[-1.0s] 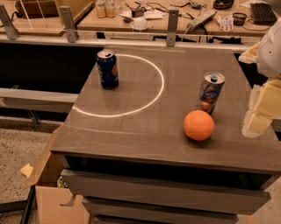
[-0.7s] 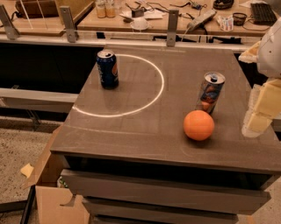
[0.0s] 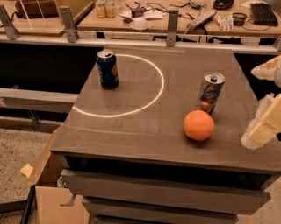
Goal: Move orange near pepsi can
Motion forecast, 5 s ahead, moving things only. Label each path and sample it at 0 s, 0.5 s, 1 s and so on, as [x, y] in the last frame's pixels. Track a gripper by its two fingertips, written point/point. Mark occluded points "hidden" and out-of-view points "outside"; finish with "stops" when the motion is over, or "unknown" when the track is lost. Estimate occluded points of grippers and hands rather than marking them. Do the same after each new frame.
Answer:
orange: [199, 125] [199, 125] [199, 125] [199, 125] [199, 125] [195, 123] [195, 112] [192, 99] [192, 98] [181, 87] [164, 76]
robot gripper: [247, 143]/[253, 72] [234, 153]/[247, 88] [213, 155]/[230, 96] [195, 155]/[215, 103] [185, 151]/[203, 109] [184, 138]/[196, 110] [184, 124]/[195, 100] [180, 110]/[193, 87] [180, 109]/[193, 87] [169, 98]/[181, 77] [152, 86]/[164, 67]

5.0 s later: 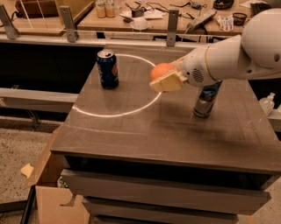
orange: [164, 76] [152, 66] [142, 66] [134, 72] [125, 78] [124, 82] stops
robot gripper: [152, 86]/[164, 67] [142, 77]/[152, 57] [133, 78]/[144, 58] [125, 84]/[136, 63] [117, 90]/[129, 69] [116, 95]/[129, 73] [118, 98]/[131, 72] [117, 104]/[135, 66] [119, 103]/[137, 65] [136, 90]/[153, 53] [154, 72]/[171, 35]

